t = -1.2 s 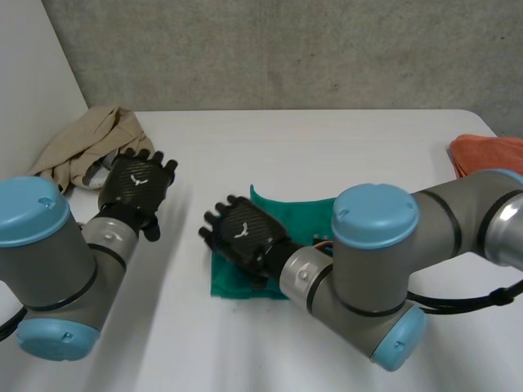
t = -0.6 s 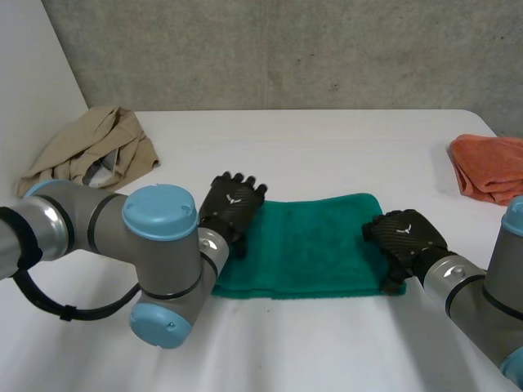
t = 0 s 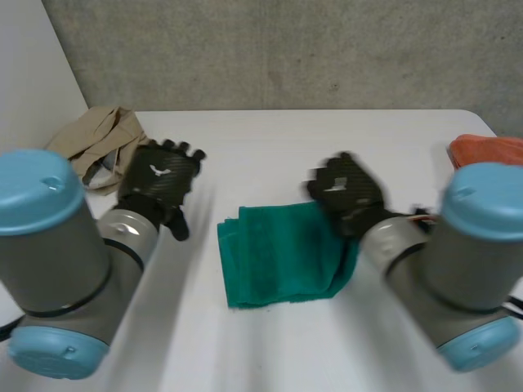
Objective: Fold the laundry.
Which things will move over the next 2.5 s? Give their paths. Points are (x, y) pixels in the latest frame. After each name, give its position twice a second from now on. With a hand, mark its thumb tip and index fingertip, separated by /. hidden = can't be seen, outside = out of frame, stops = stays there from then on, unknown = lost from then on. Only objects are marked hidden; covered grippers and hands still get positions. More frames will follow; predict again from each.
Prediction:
green towel: (286, 254) (270, 254) (270, 254) (270, 254) (270, 254) (261, 234)
left robot hand: (182, 237)/(200, 154) (231, 231)/(248, 148) (234, 282)/(252, 208) (248, 203)/(302, 109) (248, 210)/(300, 118) (248, 210)/(300, 122)
right robot hand: (342, 237)/(308, 187) (315, 243)/(289, 170) (324, 274)/(299, 212) (292, 318)/(260, 242) (291, 310)/(256, 239) (279, 268)/(255, 223)

